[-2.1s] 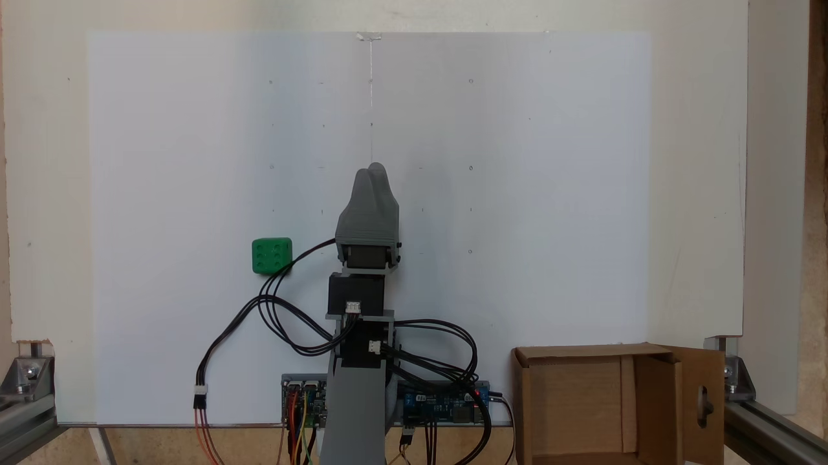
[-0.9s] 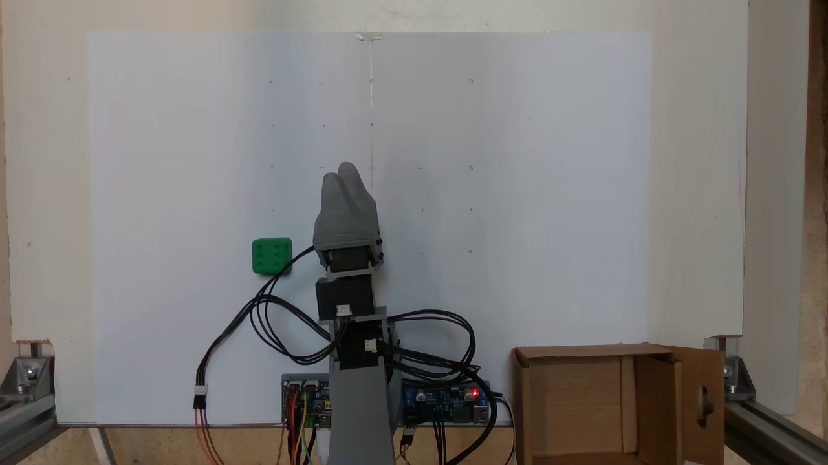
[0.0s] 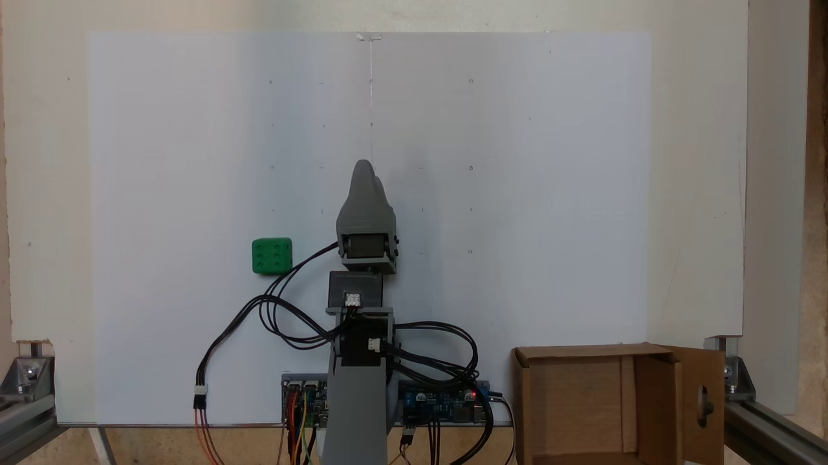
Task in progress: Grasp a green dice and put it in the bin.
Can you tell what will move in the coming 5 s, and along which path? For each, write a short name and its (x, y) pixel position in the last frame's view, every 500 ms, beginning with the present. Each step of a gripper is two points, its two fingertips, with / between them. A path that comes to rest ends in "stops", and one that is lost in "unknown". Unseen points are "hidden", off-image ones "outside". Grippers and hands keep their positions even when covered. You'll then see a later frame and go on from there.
grey robot gripper: (362, 161)/(366, 163) (341, 164)/(344, 173) (313, 168)/(318, 189) (284, 190)/(298, 229) (255, 212)/(278, 269) (230, 225)/(263, 282) (251, 216)/(269, 278) (246, 217)/(265, 278) (241, 219)/(260, 279) (249, 217)/(263, 277) (258, 214)/(268, 276)

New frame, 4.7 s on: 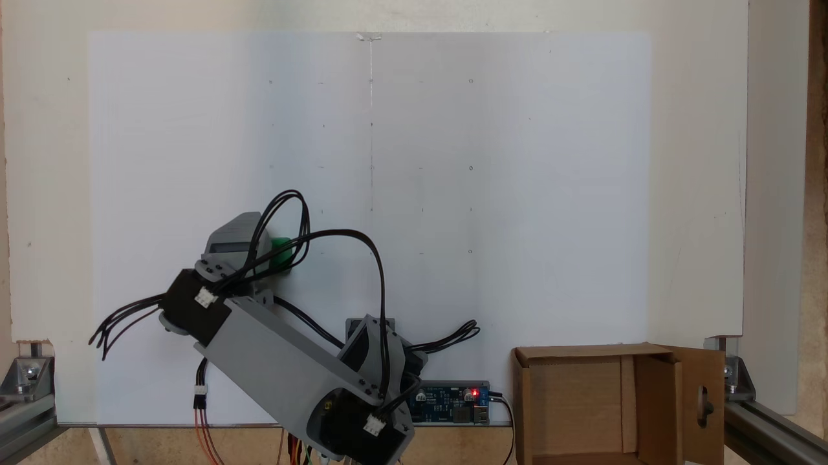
grey robot gripper: (255, 216)/(267, 276) (260, 213)/(269, 275) (261, 216)/(270, 276) (264, 217)/(272, 276) (265, 217)/(272, 276) (267, 217)/(272, 276) (269, 215)/(272, 275) (272, 215)/(272, 274) (275, 223)/(272, 274) (279, 236)/(273, 274) (284, 220)/(277, 254)

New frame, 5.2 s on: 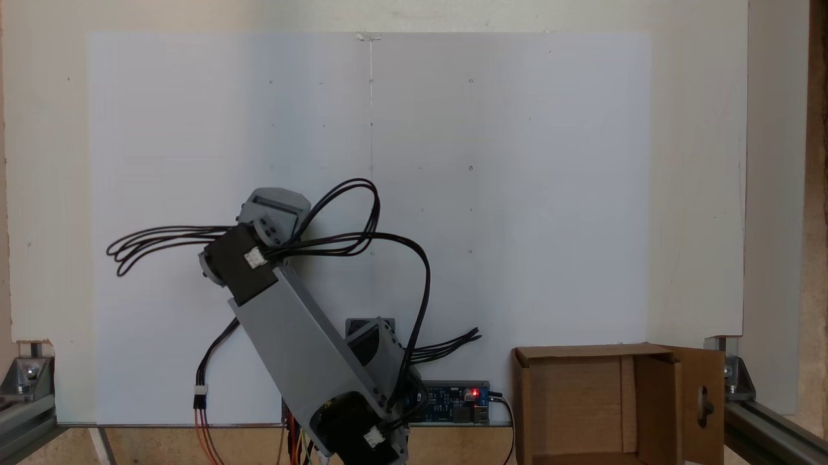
green dice: hidden hidden (513, 273) (604, 389) (603, 407) (609, 379) stops
grey robot gripper: (286, 207)/(278, 242) (383, 196)/(363, 213) (532, 284)/(498, 278) (626, 405)/(588, 400) (634, 436)/(584, 434) (617, 356)/(561, 366) (525, 159)/(499, 188) (442, 103)/(434, 128) (376, 130)/(377, 138) (357, 131)/(364, 131) (358, 150)/(370, 146)

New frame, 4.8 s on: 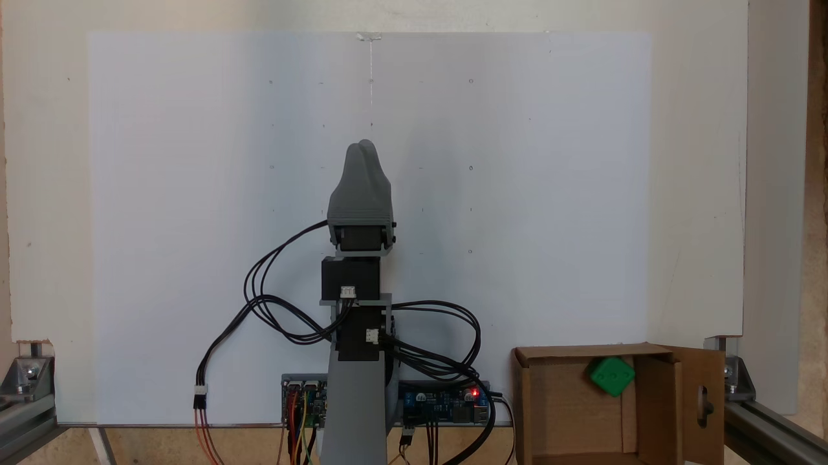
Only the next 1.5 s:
grey robot gripper: (353, 145)/(366, 141) (366, 158)/(376, 155) (365, 167)/(376, 159) (364, 177)/(375, 163)

